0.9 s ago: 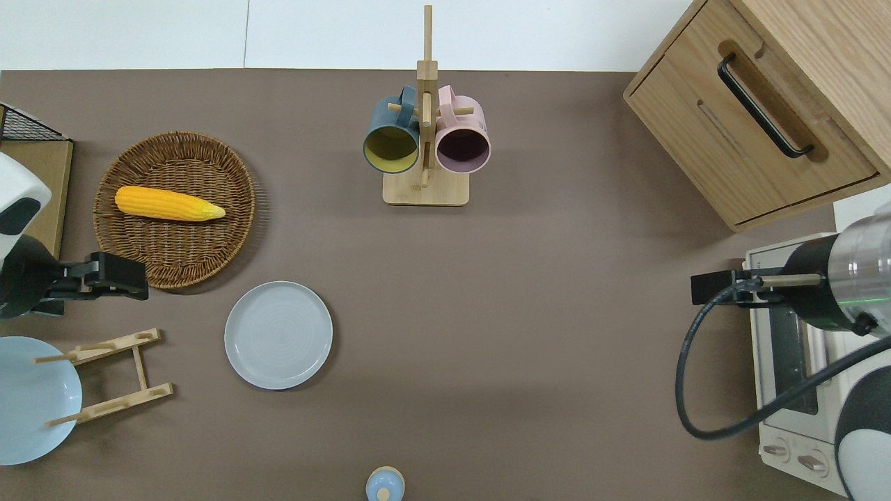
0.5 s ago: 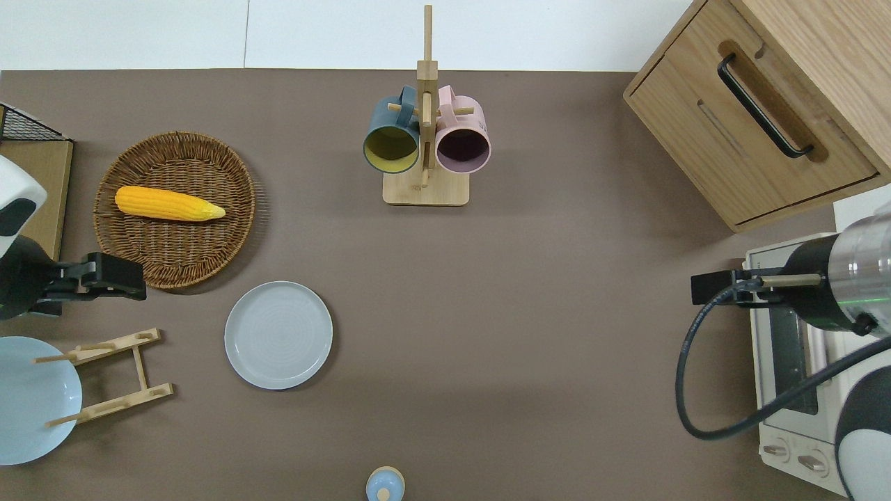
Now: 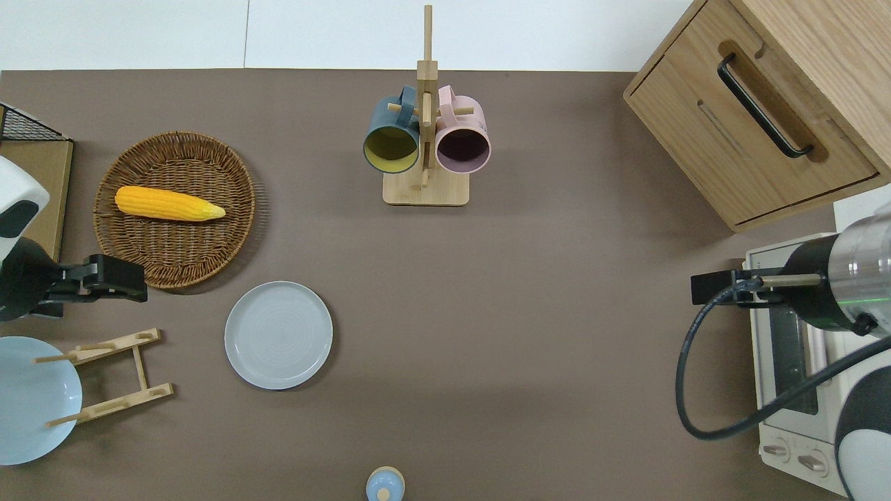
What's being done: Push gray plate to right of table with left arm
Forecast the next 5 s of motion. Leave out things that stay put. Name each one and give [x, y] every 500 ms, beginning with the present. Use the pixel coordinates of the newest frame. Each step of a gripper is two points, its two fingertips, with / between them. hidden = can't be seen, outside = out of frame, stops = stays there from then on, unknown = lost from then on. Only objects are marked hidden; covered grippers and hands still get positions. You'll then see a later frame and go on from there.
gray plate: [278, 334] [278, 334] [278, 334] [278, 334] [278, 334] [278, 334] [278, 334] [280, 333] [283, 332] [303, 330] [334, 330]
robot's left gripper: [142, 294]/[62, 310] [156, 302]/[82, 317] [172, 306]/[106, 323] [198, 319]/[139, 334] [220, 333]/[168, 349] [238, 340]/[192, 357] [253, 343]/[215, 358] [239, 348]/[237, 349] [239, 347]/[237, 348] [254, 346]/[252, 346] [285, 346]/[283, 346]

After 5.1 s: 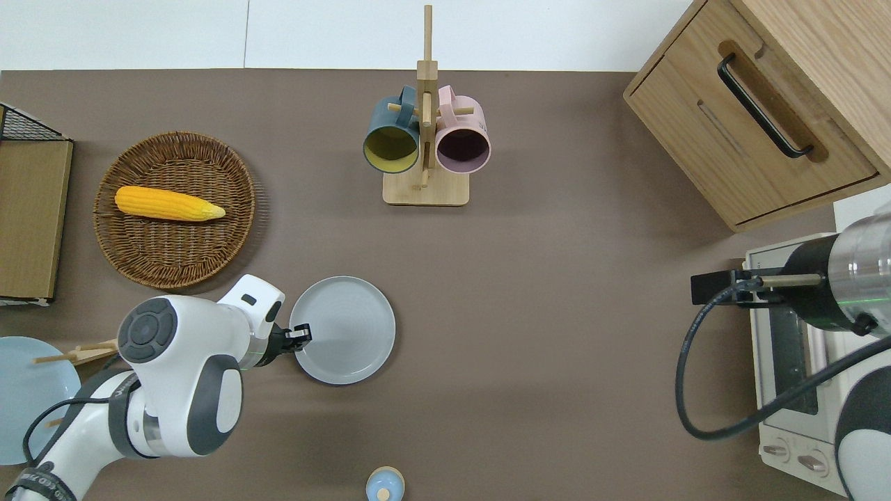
gray plate: [343, 330] [395, 336] [441, 337] [477, 335] [499, 331] stops
robot's left gripper: [298, 345]/[297, 346] [349, 352]/[347, 353] [400, 357]/[398, 358] [436, 358]/[435, 358] [458, 356]/[456, 357] [469, 348]/[448, 362] [470, 335]/[431, 363] [408, 326]/[363, 353] [305, 319]/[254, 338] [235, 309]/[177, 324] [181, 280]/[111, 293]

